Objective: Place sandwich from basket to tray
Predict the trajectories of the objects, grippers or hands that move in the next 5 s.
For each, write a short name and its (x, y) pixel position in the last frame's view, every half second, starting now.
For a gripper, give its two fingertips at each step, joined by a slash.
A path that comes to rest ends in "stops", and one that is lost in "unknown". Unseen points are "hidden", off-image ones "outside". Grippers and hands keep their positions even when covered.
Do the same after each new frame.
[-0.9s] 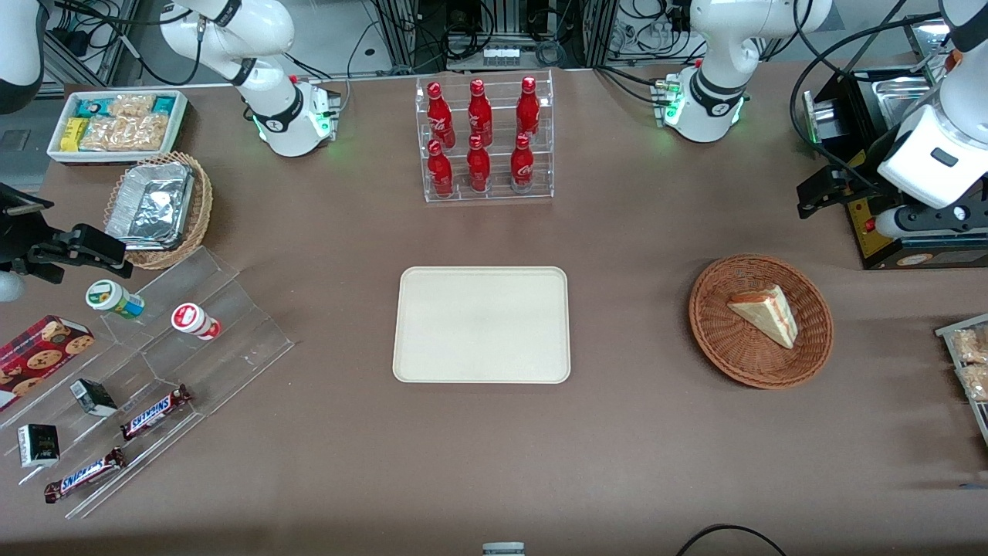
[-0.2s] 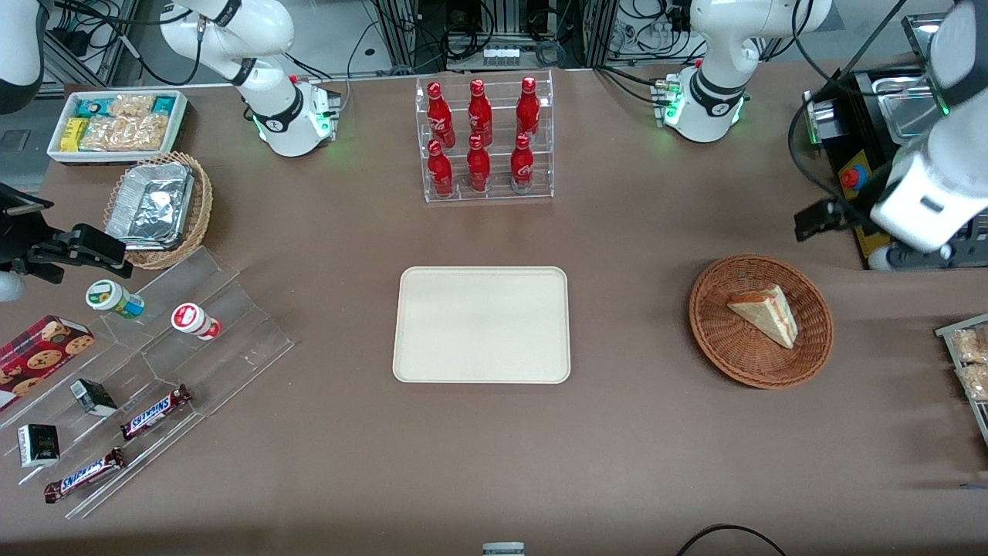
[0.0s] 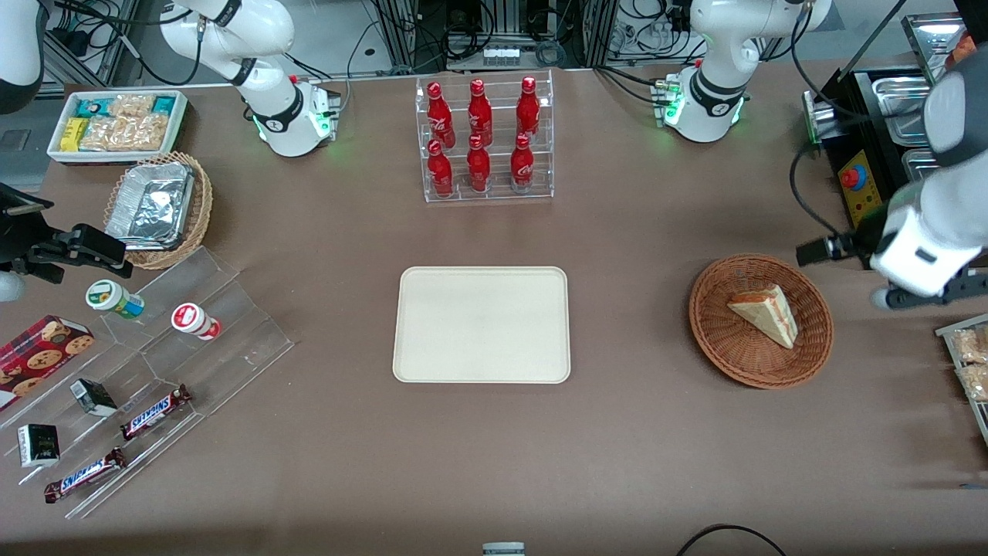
triangular sandwich: (767, 315) (767, 315) (767, 315) (767, 315) (767, 315) (719, 315) (670, 315) (619, 315) (552, 316) (532, 322) (531, 324)
gripper: (801, 261)/(858, 250) (776, 309)/(818, 286) (781, 311)/(811, 280) (771, 321)/(791, 287) (758, 321)/(777, 289) (762, 312)/(771, 299) (699, 312)/(712, 302) (608, 299)/(621, 295) (533, 292)/(547, 291) (530, 305)/(545, 305) (522, 311)/(546, 310)

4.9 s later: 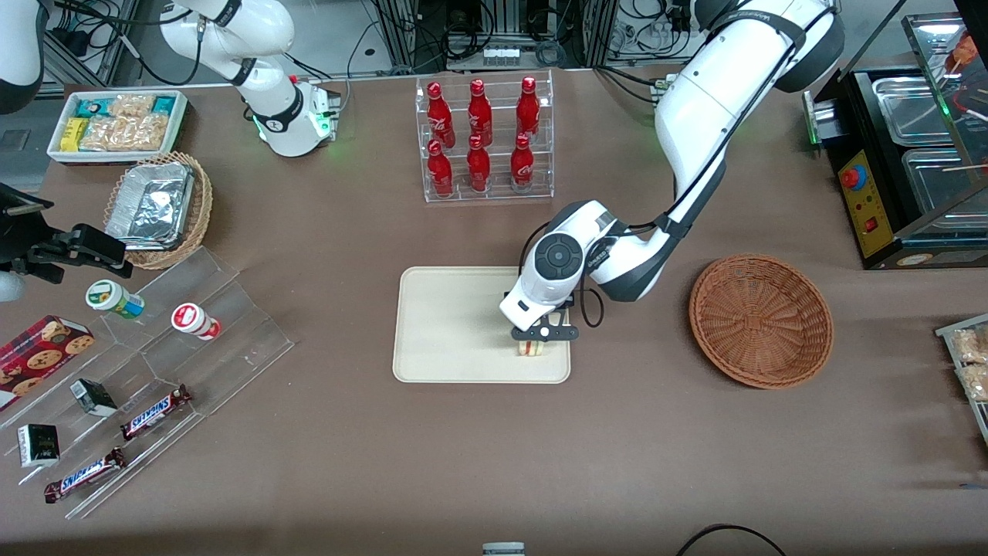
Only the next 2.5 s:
gripper: (525, 310)/(543, 310) (526, 318)/(567, 314) (623, 321)/(670, 307) (732, 296)/(786, 287) (781, 275)/(838, 262) (816, 226)/(881, 221)

